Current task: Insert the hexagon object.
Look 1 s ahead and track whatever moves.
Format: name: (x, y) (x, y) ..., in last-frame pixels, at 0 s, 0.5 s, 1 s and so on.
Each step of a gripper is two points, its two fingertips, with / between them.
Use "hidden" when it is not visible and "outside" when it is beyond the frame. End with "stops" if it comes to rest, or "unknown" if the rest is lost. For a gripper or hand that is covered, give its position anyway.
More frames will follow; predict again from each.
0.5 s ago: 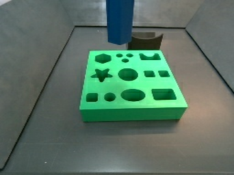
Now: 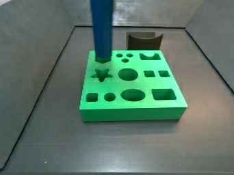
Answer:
blue hexagonal peg: (102, 24) (98, 31) (105, 39)
robot gripper: (90, 11)/(114, 11) (88, 19)/(109, 19) (94, 28)/(116, 28)

